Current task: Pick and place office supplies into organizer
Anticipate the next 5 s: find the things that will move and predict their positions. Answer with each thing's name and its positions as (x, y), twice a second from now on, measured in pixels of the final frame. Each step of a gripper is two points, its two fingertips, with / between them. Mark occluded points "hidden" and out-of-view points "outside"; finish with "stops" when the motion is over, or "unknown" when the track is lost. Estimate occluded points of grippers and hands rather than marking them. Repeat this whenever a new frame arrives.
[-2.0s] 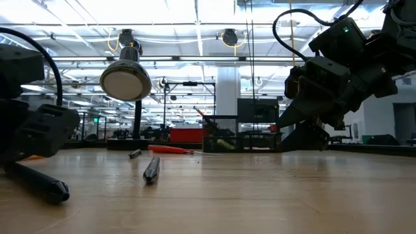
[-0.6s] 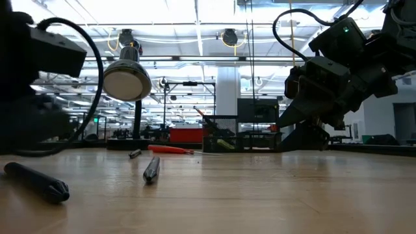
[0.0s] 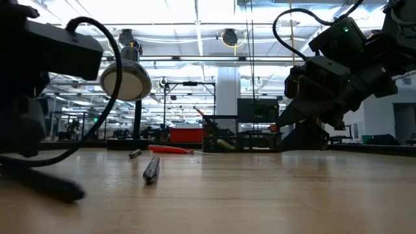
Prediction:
black stylus pen: (42, 181) (59, 180) stops
robot's left gripper: (34, 143)/(34, 151) (30, 143)/(28, 152) (53, 98)/(59, 102) (45, 27)/(58, 22) outside/(9, 29) (43, 105)/(56, 100) outside/(14, 128) outside outside outside outside

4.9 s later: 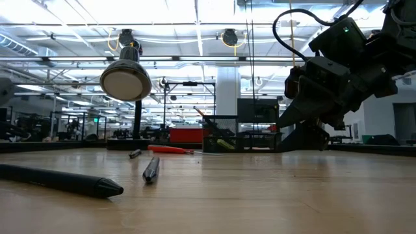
orange pencil: hidden hidden hidden hidden hidden hidden (13, 158) (17, 159) (27, 152) (38, 146) (59, 124)
robot's left gripper: outside outside outside outside outside outside outside outside outside (18, 149)/(20, 149) (61, 121)/(64, 120)

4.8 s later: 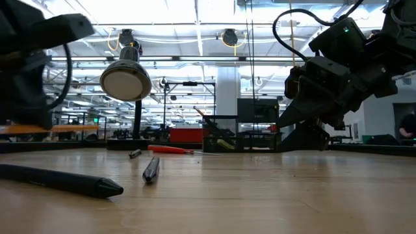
orange pencil: (44, 129) (89, 114) (143, 99) (203, 83) (228, 80) (238, 81) (244, 79) (247, 77) (251, 73) (254, 69) (257, 66)
robot's left gripper: (45, 130)/(46, 130) (93, 114)/(94, 113) (151, 105)/(154, 104) (214, 83)/(216, 81) (229, 81)/(230, 80) (240, 78)/(241, 77) (241, 83)/(244, 80) (247, 78)/(250, 74) (253, 72)/(255, 69) (253, 71)/(256, 68) (258, 65)/(260, 61)
robot's right gripper: (277, 126)/(279, 150) (277, 126)/(279, 150) (261, 107)/(269, 137) (259, 101)/(268, 135) (319, 112)/(312, 153) (345, 111)/(318, 148) (367, 84)/(307, 101) (299, 65)/(273, 47) (291, 55)/(270, 27) (273, 60)/(254, 31) (262, 69)/(249, 45)

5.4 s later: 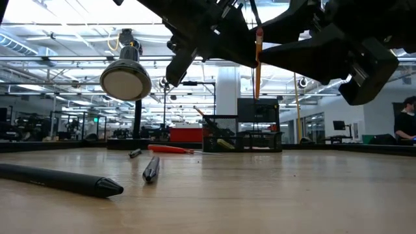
orange pencil: (259, 64) (265, 68) (271, 58) (277, 48) (276, 41) (250, 57) (226, 68) (227, 88) (221, 102) (214, 115) (211, 124)
robot's left gripper: (258, 64)/(260, 61) (261, 60)/(263, 56) (257, 66)/(258, 62) (216, 35)/(218, 33) outside outside outside outside outside outside outside
robot's right gripper: (258, 56)/(249, 38) (247, 52)/(246, 49) (252, 43)/(252, 42) (264, 22)/(263, 22) outside (241, 32)/(241, 32) (218, 47)/(219, 48) (221, 67)/(221, 68) (213, 86)/(215, 87) (208, 67)/(210, 69) (196, 45)/(198, 50)

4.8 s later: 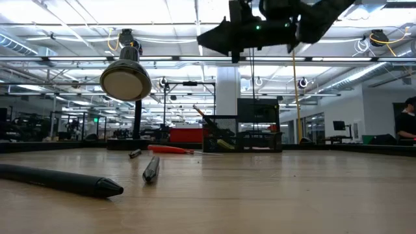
robot's right gripper: (199, 40)/(200, 44) (203, 45)/(209, 60) (211, 28)/(223, 53) (153, 38)/(174, 61) (148, 90)/(175, 112) (108, 65)/(130, 83) (64, 85)/(93, 101) (126, 122)/(149, 128) (148, 170)/(163, 172) (161, 190)/(164, 190) (159, 154)/(162, 154)

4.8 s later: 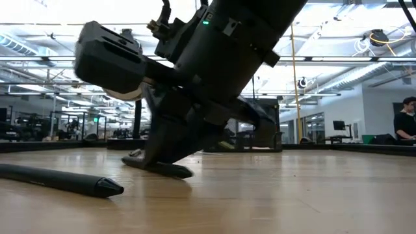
black stylus pen: (60, 180) (60, 180) (59, 181) (56, 181) (54, 182) (27, 193) (17, 198) stops
black stylus pen: (157, 167) (155, 157) (133, 157) (98, 164) (70, 170) (70, 174) (79, 171) (93, 168) (108, 166) (118, 164) (118, 164)
robot's right gripper: (158, 165)/(161, 165) (160, 148)/(162, 148) (153, 133)/(153, 133) (69, 108)/(98, 122) (64, 135)/(105, 148) (43, 182)/(87, 181) outside (142, 222)/(144, 222) (142, 180)/(143, 180) (133, 117)/(141, 119) (111, 105)/(131, 116)

